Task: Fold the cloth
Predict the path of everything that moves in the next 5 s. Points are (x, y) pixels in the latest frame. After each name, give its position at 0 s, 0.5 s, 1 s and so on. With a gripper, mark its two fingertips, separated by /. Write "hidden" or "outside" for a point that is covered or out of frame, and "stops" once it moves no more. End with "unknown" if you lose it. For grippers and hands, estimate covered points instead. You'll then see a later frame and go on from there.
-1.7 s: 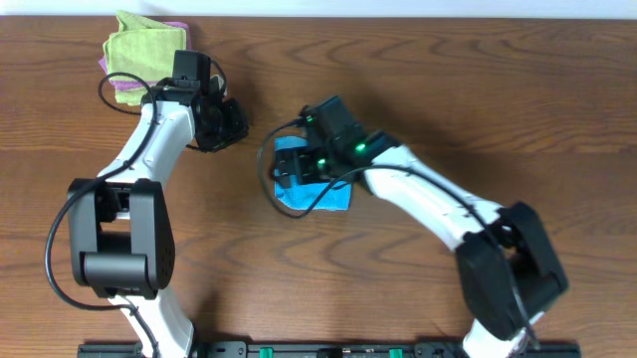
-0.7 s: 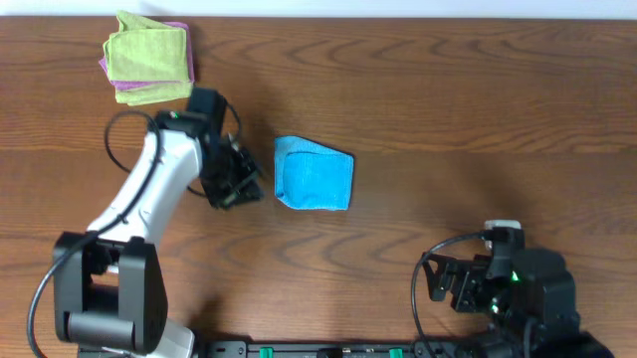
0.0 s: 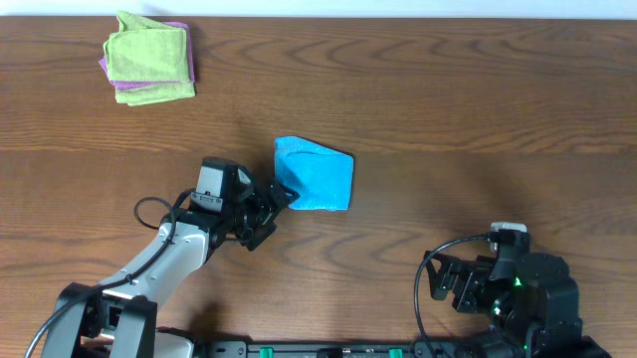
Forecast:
blue cloth: (313, 175) (313, 174) (318, 172) (328, 167) (335, 164) (326, 138) (308, 97) (270, 42) (190, 24) (185, 23) (175, 24)
robot's left gripper: (274, 226)/(297, 195) (273, 209)/(295, 179) (289, 196)/(309, 166) (302, 183)/(316, 166) (312, 173)/(313, 172) (323, 144)/(324, 144) (298, 84)/(298, 83) (249, 28)/(250, 28) (169, 6)/(170, 6) (171, 15)/(171, 14) (154, 16)/(154, 15)

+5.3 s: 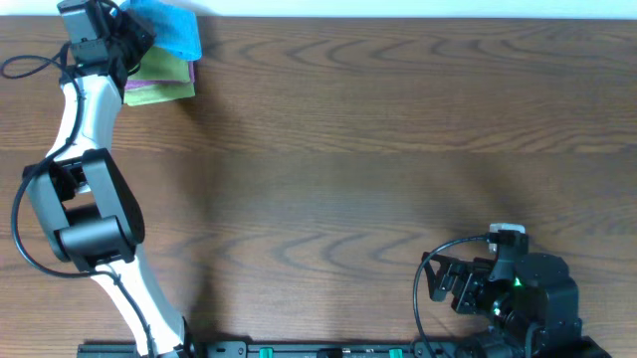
blue cloth: (165, 28) (153, 40) (148, 44) stops
robot's left gripper: (146, 25)/(146, 24) (132, 50)/(133, 49) (121, 62)/(125, 59) (106, 76)/(135, 46) (98, 86)/(127, 56) (86, 88)/(121, 54) (148, 125)/(182, 93) (186, 123)/(226, 99) (179, 113)/(231, 106) (165, 209)/(217, 210) (156, 245)/(206, 241)

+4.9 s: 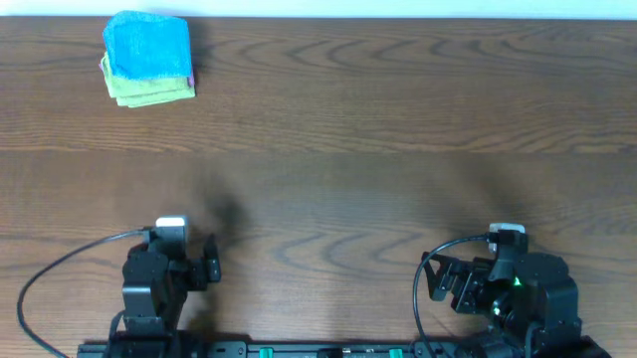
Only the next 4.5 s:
robot's left gripper: (159, 240)/(209, 237) (153, 257)/(202, 251) (161, 252)/(210, 250) stops
robot's right gripper: (424, 256)/(471, 261) (424, 256)/(471, 261) (424, 256)/(471, 261) (424, 256)/(471, 261) (436, 229)/(489, 227) (449, 243)/(501, 242) stops

